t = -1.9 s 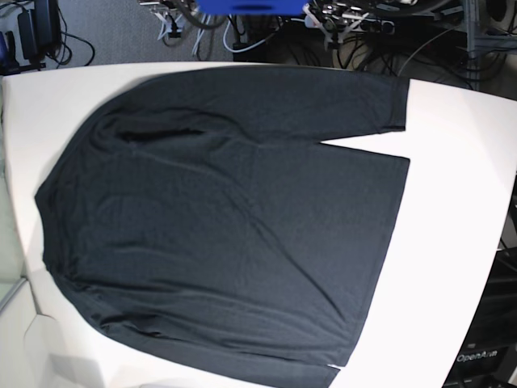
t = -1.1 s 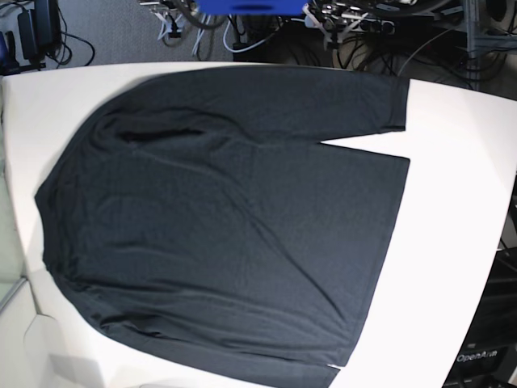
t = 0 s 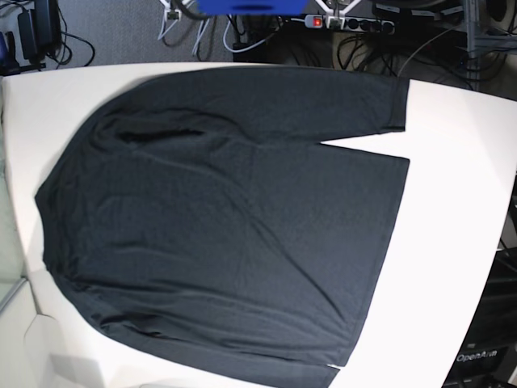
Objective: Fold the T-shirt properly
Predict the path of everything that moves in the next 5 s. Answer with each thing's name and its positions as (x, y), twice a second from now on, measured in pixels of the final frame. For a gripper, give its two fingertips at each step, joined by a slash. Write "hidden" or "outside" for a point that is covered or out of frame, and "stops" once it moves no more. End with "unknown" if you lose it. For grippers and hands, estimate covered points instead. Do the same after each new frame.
robot's left gripper: (326, 4)/(326, 4) outside outside outside outside (369, 8)/(369, 8) outside (387, 10)/(387, 10) (397, 62)/(397, 62) (409, 98)/(409, 98) (424, 100)/(405, 100)
robot's right gripper: outside outside outside outside outside outside outside outside (112, 48)/(111, 48) (116, 93)/(114, 93) (118, 105)/(116, 105)

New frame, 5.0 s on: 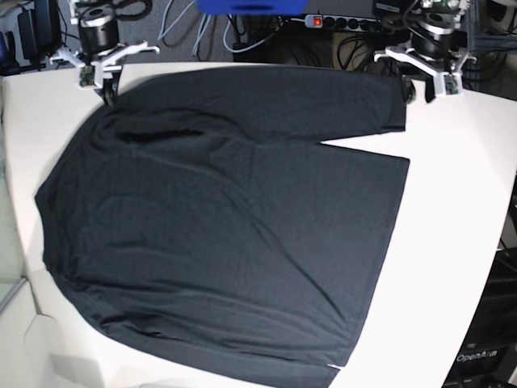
robot's left gripper: (424, 100)/(405, 100) (415, 80)/(393, 83) (410, 84)/(389, 88) (411, 90)/(391, 94) (400, 89)/(399, 89) (395, 91)/(394, 91) stops
robot's right gripper: (118, 105)/(116, 105) (118, 113)/(116, 113) (118, 111)/(116, 111) (118, 112)/(116, 112) (118, 111)/(116, 111) (118, 111)/(116, 111) (124, 118)/(113, 119) (122, 119)/(102, 119) (103, 117)/(84, 115) (117, 117)/(98, 115) (117, 116)/(98, 114)

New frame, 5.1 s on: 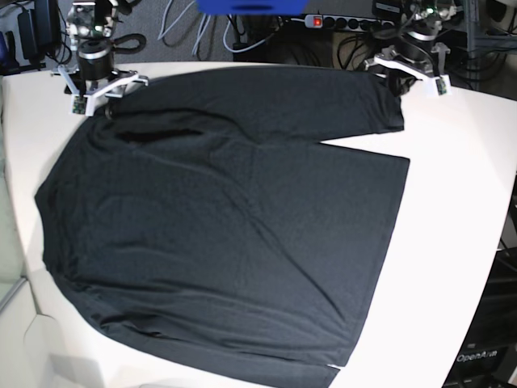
dark long-sleeved T-shirt: (221, 220) (221, 220) (221, 222) (220, 234) (220, 247) (220, 251) stops
robot's left gripper: (394, 94)/(394, 94) (394, 94)/(394, 95) (395, 107)/(394, 107) (399, 141)/(398, 141) (408, 186)/(408, 186) (419, 207)/(418, 208) (416, 201)/(415, 201) (416, 201)/(416, 202) (424, 223)/(414, 227) (412, 188)/(403, 192) (410, 180)/(401, 185)
robot's right gripper: (117, 116)/(98, 114) (109, 115)/(107, 115) (105, 132)/(103, 132) (102, 149)/(100, 149) (97, 180)/(95, 180) (99, 190)/(97, 190) (121, 206)/(118, 206) stops

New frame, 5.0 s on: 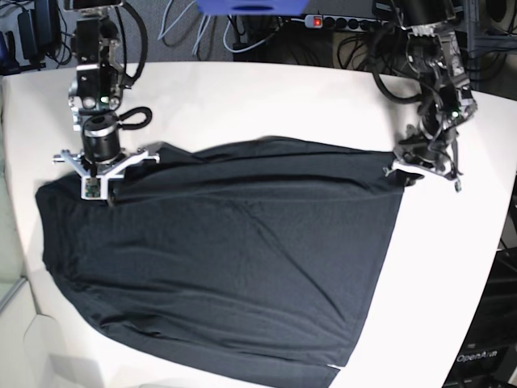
dark long-sleeved T-shirt: (220, 251) (220, 251) (220, 251) (220, 251) (220, 251) (220, 251) (220, 251) (220, 251) (220, 251) (221, 244) (222, 223)
robot's left gripper: (410, 180)/(401, 185) (399, 195)/(389, 199) (401, 187)/(392, 190) (396, 187)/(396, 187) (396, 187)/(396, 187) (396, 187)/(396, 187) (395, 187)/(395, 187) (381, 186)/(381, 186) (385, 179)/(385, 179) (388, 161)/(387, 161) (399, 137)/(399, 137)
robot's right gripper: (118, 204)/(116, 204) (118, 204)/(116, 204) (118, 203)/(116, 203) (121, 190)/(119, 190) (123, 190)/(103, 190) (106, 208)/(100, 208) (100, 206)/(96, 206) (98, 195)/(95, 195) (99, 188)/(96, 188) (98, 171)/(95, 172) (95, 149)/(92, 149)

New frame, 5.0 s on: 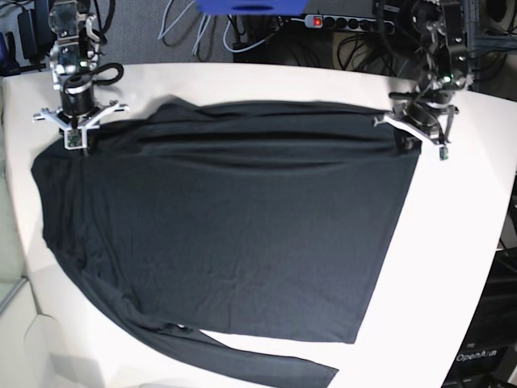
dark long-sleeved T-shirt: (222, 223) (223, 210) stops
robot's left gripper: (399, 137)/(399, 137) (397, 119)/(397, 119) (397, 120)/(397, 120) (397, 125)/(397, 125) (399, 140)/(399, 140) (441, 109)/(418, 108) (428, 98)/(407, 98) (428, 107)/(408, 109) (419, 107)/(416, 107) (418, 108)/(417, 108) (414, 123)/(413, 123)
robot's right gripper: (95, 149)/(92, 149) (95, 128)/(92, 129) (95, 134)/(92, 134) stops

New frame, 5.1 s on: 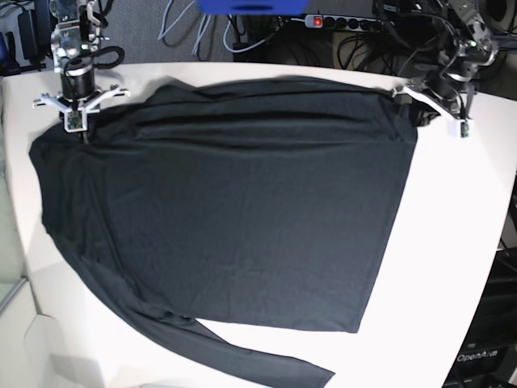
robot's left gripper: (414, 123)/(413, 123) (414, 122)/(413, 122) (415, 131)/(414, 131) (421, 136)/(419, 136) (421, 140)/(420, 140) (421, 139)/(420, 139) (421, 138)/(420, 138) (424, 139)/(423, 139) (424, 139)/(423, 139) (427, 135)/(425, 135) (426, 135)/(425, 135)
robot's right gripper: (95, 137)/(92, 138) (72, 146)/(69, 145) (75, 138)/(54, 132) (76, 129)/(56, 122) (88, 120)/(68, 113) (102, 113)/(84, 107) (106, 108)/(83, 102) (125, 94)/(101, 90) (154, 95)/(127, 92) (145, 101)/(121, 91) (153, 116)/(131, 105)

